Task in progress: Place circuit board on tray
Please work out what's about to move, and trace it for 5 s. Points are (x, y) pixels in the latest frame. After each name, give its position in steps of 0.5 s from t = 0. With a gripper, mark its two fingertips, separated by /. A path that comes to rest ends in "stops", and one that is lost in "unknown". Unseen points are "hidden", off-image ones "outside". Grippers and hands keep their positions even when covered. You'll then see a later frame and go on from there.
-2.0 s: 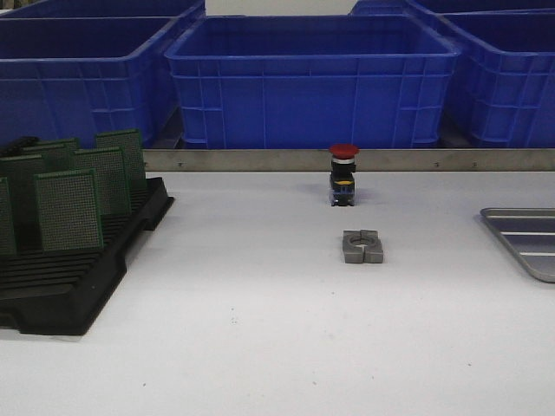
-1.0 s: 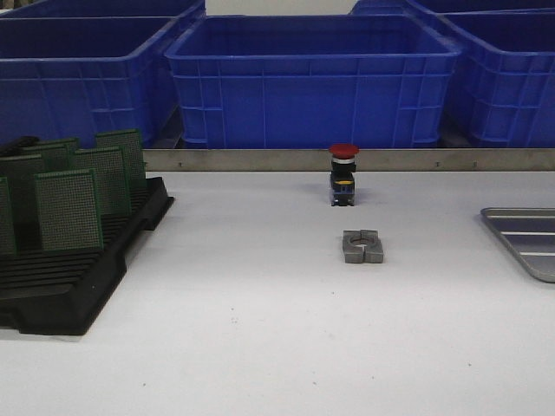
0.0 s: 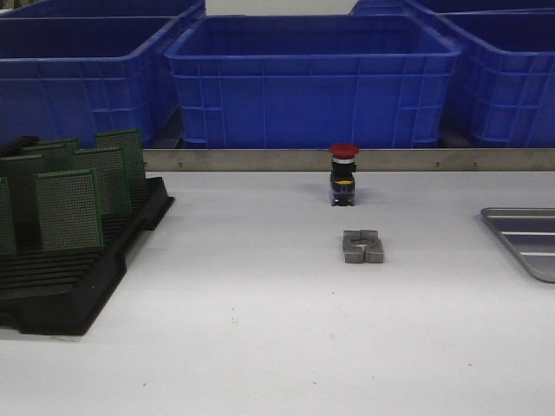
green perforated circuit board: (68, 211) (68, 211) (68, 211) (68, 211) (68, 211) (68, 211) (69, 211) (70, 209) (76, 184) (95, 102) (188, 72)
left gripper: outside outside outside (36, 114)/(55, 82) (41, 140)/(61, 107) (50, 184)/(72, 147) (61, 210)/(78, 179) (69, 197)/(73, 191) (71, 172)/(75, 166) (85, 90)/(88, 84) outside

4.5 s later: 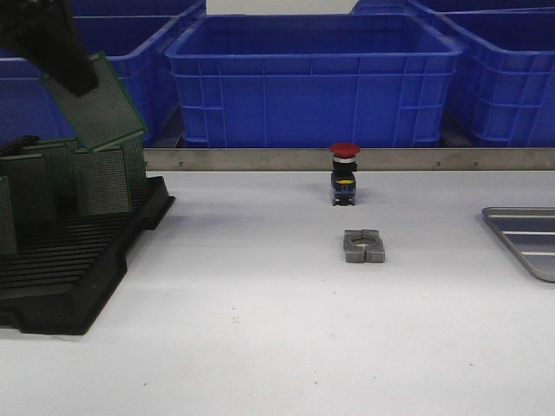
green perforated circuit board: (95, 102) (188, 72) (281, 41) (374, 10) (374, 10) (374, 10) (374, 10) (374, 10) (373, 11) (372, 12) (409, 20)

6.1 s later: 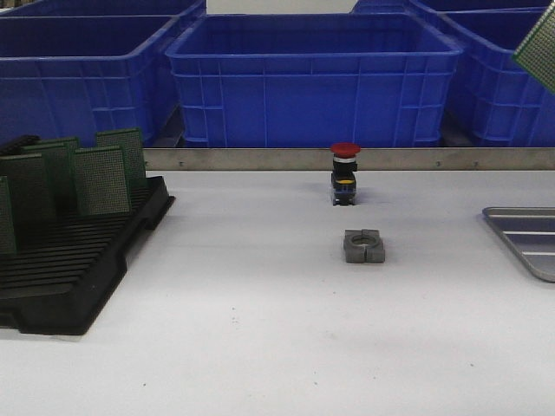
green perforated circuit board: (548, 50) (551, 156) (548, 212) (543, 235) (540, 244) stops
left gripper: outside outside outside outside outside outside (79, 72)/(105, 36) (79, 140)/(97, 102) (84, 175)/(102, 135) (83, 198)/(97, 164) (89, 188)/(91, 181)
right gripper: outside outside outside (551, 205)/(553, 198) (552, 193)/(553, 188) stops

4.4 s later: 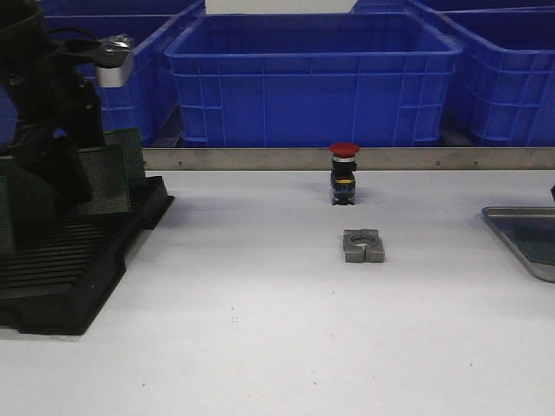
green perforated circuit board: (101, 181) (98, 181) (95, 185) (104, 154) (129, 105) (240, 44) (356, 83) (355, 88) stops
left gripper: (82, 201)/(99, 159) (89, 188)/(92, 181) (86, 189)/(88, 182) (96, 159)/(99, 153) (120, 109)/(122, 103) (227, 48)/(230, 41) (341, 94)/(343, 87) (339, 101)/(342, 94) stops
right gripper: (552, 193)/(553, 188) (552, 193)/(553, 188) (552, 193)/(553, 188) (552, 193)/(553, 188) (552, 193)/(553, 188) (551, 194)/(553, 189) (546, 174)/(553, 175) (524, 76)/(545, 100) (469, 45)/(480, 65) (417, 66)/(421, 83) (391, 96)/(392, 112)

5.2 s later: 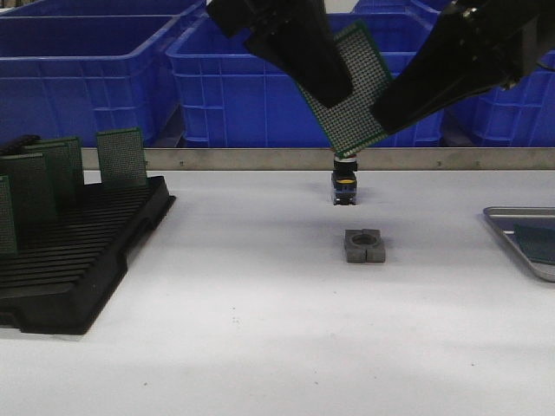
green perforated circuit board: (355, 88) (354, 89) (354, 90) (399, 88) (500, 92) (552, 157) (549, 204) (545, 221) (540, 235) (535, 244) (535, 244)
left gripper: (340, 101)/(343, 94) (339, 101)/(342, 94) (339, 104)/(343, 92) (337, 113)/(348, 83) (337, 116)/(352, 78) (337, 116)/(352, 78) (337, 116)/(352, 78) (337, 116)/(352, 78) (338, 116)/(352, 78) (338, 116)/(352, 78) outside
right gripper: (381, 107)/(381, 124) (371, 116)/(370, 127) (364, 122)/(362, 130) (410, 118)/(409, 125) (499, 108)/(499, 116) outside outside outside outside (546, 212)/(553, 218) (530, 131)/(534, 137)

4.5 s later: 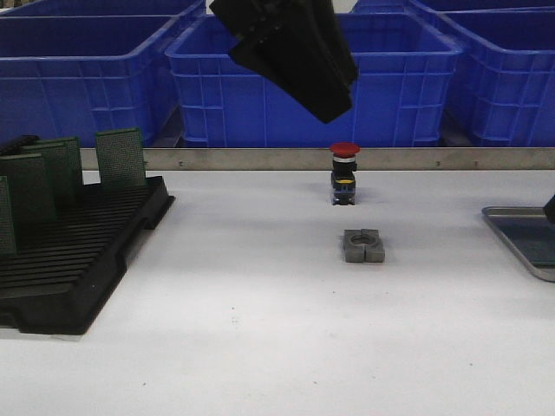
right gripper: (546, 212)/(553, 218) (530, 131)/(534, 137) (519, 81)/(523, 88) outside outside outside outside outside outside outside outside

